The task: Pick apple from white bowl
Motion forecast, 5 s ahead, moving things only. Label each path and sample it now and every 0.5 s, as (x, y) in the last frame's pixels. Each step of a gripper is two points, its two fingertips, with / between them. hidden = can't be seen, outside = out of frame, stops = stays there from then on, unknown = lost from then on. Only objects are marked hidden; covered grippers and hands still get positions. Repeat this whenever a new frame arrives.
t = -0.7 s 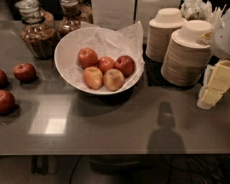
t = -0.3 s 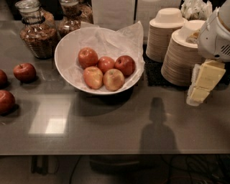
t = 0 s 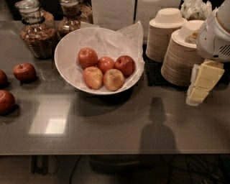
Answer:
robot gripper: (192, 103)/(186, 40) (179, 96)/(174, 31) (154, 89)/(150, 24) (129, 85)/(125, 20) (117, 85)/(113, 25) (109, 79)/(108, 24) (101, 72)/(103, 24) (95, 72)/(101, 30) (91, 73)/(99, 36) (88, 73)/(97, 39) (86, 73)/(95, 40)

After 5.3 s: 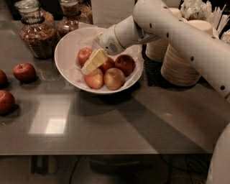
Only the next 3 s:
red apple: (87, 57) (87, 58) (87, 59) (88, 59) (88, 59) (86, 55) (82, 43)
robot gripper: (84, 72)/(93, 40) (82, 68)/(88, 44) (79, 65)/(83, 50) (79, 65)/(83, 50) (79, 65)/(83, 50) (78, 61)/(81, 45) (74, 51)/(78, 31)

